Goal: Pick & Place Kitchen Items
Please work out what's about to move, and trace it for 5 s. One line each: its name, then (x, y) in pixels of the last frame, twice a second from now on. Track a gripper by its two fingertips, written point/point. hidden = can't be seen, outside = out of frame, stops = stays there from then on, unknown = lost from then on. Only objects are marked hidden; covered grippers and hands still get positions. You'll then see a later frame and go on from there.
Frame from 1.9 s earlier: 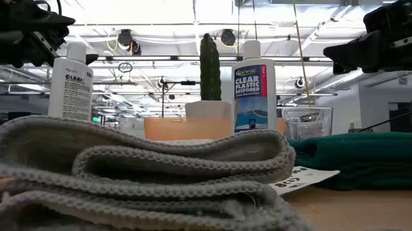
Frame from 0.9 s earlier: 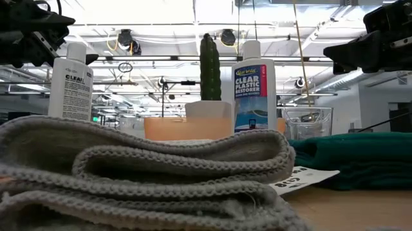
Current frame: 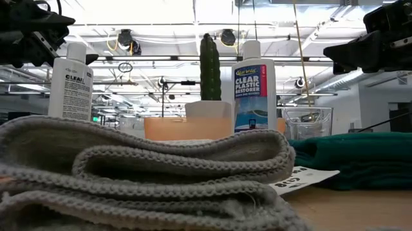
robot's left gripper: (97, 56)/(73, 22) (97, 56)/(73, 22) (97, 56)/(73, 22) (97, 56)/(73, 22) (97, 56)/(73, 22) (97, 56)/(73, 22) (99, 53)/(71, 29) stops
robot's right gripper: (324, 66)/(324, 66) (324, 66)/(324, 66) (324, 66)/(324, 66) (324, 66)/(324, 66) (324, 66)/(324, 66) (324, 66)/(324, 66) (324, 66)/(324, 66) (324, 66)/(324, 66) (324, 66)/(324, 66) (324, 66)/(324, 66) (324, 52)/(324, 52)

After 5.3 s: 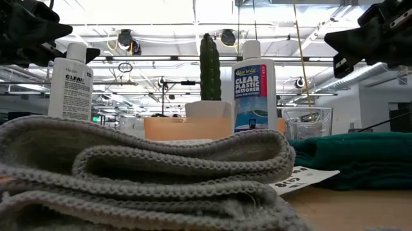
robot's right gripper: (324, 53)/(324, 53) (320, 56)/(320, 56) outside outside outside (354, 94)/(326, 91) (359, 136)/(331, 120) (351, 143)/(335, 133) (323, 110)/(320, 109) (346, 150)/(344, 149) (371, 131)/(367, 130)

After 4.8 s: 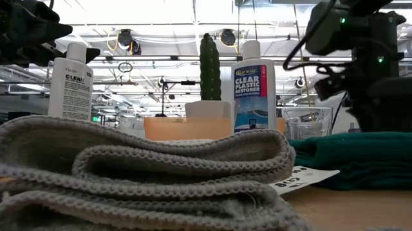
light blue wavy sponge: hidden hidden hidden hidden hidden (302, 39) (284, 36) (269, 41) (255, 42) (243, 50) (244, 40)
robot's left gripper: (99, 52)/(71, 30) (99, 52)/(71, 30) (99, 52)/(71, 30) (99, 51)/(71, 30) (99, 51)/(71, 30) (99, 51)/(71, 30) (100, 28)/(76, 13) (98, 13)/outside (109, 40)/(105, 16) (158, 37)/(165, 16) (223, 27)/(237, 19)
robot's right gripper: (384, 140)/(372, 138) (354, 138)/(359, 137) (350, 160)/(352, 161) (349, 156)/(349, 156) (319, 93)/(319, 93) (296, 39)/(296, 39) (284, 41)/(284, 41) (268, 41)/(268, 41) (256, 46)/(257, 46) (245, 57)/(245, 57) (247, 44)/(247, 44)

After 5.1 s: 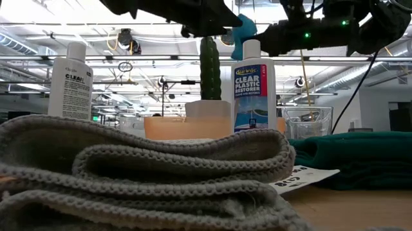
light blue wavy sponge: (244, 38) (242, 39) (236, 42) (180, 61) (153, 90) (151, 111) (148, 117) hidden hidden hidden hidden
robot's left gripper: (226, 29)/(240, 22) (233, 25)/(242, 16) (226, 26)/(227, 26) (176, 43)/(176, 43) (149, 74)/(149, 74) (153, 100)/(153, 100) (144, 101)/(150, 101) (140, 96)/(149, 96) (148, 53)/(154, 47) (161, 15)/(163, 5) (165, 10)/outside

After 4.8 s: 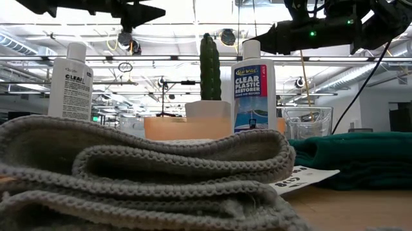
white bottle with black text: (70, 104) (70, 104) (70, 104) (70, 104) (70, 104) (85, 105) (107, 113) hidden hidden hidden hidden
orange plastic tray: (214, 137) (214, 137) (214, 137) (214, 137) (214, 137) (214, 137) (214, 137) (220, 137) (227, 137) stops
robot's left gripper: (166, 12)/outside outside (40, 37)/(25, 14) outside outside (19, 150)/(16, 147) (8, 134)/(9, 130) (9, 148)/(5, 149) (10, 160)/(6, 160) (4, 161)/(4, 161) (20, 150)/(20, 150)
robot's right gripper: (247, 43)/(251, 44) (247, 43)/(251, 44) (248, 40)/(251, 41) (249, 27)/(253, 27) (249, 23)/(252, 23) (248, 25)/(251, 26) (248, 26)/(251, 26) (248, 26)/(251, 27) (248, 27)/(250, 27) (247, 30)/(250, 30) (247, 31)/(250, 31)

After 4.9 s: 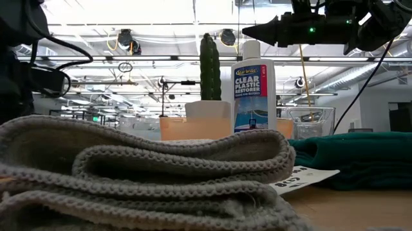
dark blue rectangular sponge: hidden (45, 116) (103, 81) (144, 76) (152, 112) (152, 131) (152, 132) (151, 134) stops
robot's left gripper: (14, 156)/(14, 156) (58, 101)/(58, 101) (115, 46)/(115, 46) (151, 58)/(151, 58) (153, 106)/(153, 106) (155, 121)/(155, 121) (154, 114)/(156, 119) (161, 79)/(169, 80) (158, 62)/(163, 54) (152, 80)/(157, 71) (157, 78)/(161, 67)
robot's right gripper: (247, 31)/(250, 31) (247, 30)/(250, 31) (247, 30)/(250, 31) (247, 30)/(250, 31) (247, 35)/(249, 36) (247, 35)/(249, 36) (247, 35)/(249, 36) (247, 36)/(249, 37) (246, 38)/(249, 39) (246, 43)/(248, 45) (254, 23)/(251, 29)

